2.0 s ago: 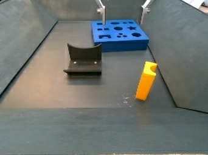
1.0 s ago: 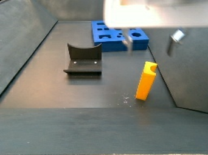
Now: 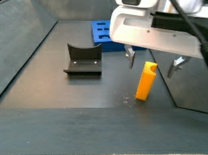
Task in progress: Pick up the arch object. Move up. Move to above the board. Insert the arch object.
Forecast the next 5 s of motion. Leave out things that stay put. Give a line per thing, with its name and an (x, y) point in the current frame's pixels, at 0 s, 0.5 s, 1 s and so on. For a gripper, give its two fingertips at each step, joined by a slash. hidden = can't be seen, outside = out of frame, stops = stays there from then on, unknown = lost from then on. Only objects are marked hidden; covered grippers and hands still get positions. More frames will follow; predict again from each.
yellow arch block: (146, 81) (146, 81) (149, 81) (150, 81) (149, 80) (151, 76) (152, 69) (146, 60) (139, 48) (140, 33) (141, 16)
gripper: (133, 67)/(166, 75) (127, 67)/(156, 74) (134, 77)/(164, 84) (139, 77)/(153, 80) (141, 79)/(154, 82) (142, 73)/(156, 76) (144, 66)/(159, 70) (135, 56)/(151, 60) (129, 45)/(146, 49) (127, 30)/(146, 34) (130, 12)/(150, 16)

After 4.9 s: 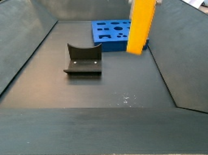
yellow arch block: (142, 20) (139, 4) hidden hidden hidden hidden hidden hidden hidden hidden hidden
gripper: (129, 17)/(149, 20) outside outside outside outside outside outside outside outside outside outside

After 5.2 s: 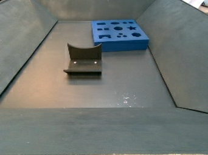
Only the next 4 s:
yellow arch block: hidden (122, 0) (113, 6) (108, 13) (107, 20) (106, 24) (106, 24) (107, 26) (105, 29)
gripper: outside outside outside/(113, 1) (106, 13)/(107, 16) (107, 20)/(108, 23) (106, 21)/(107, 24) (103, 21)/(104, 24) (107, 21)/(108, 24) (104, 27)/(104, 30)

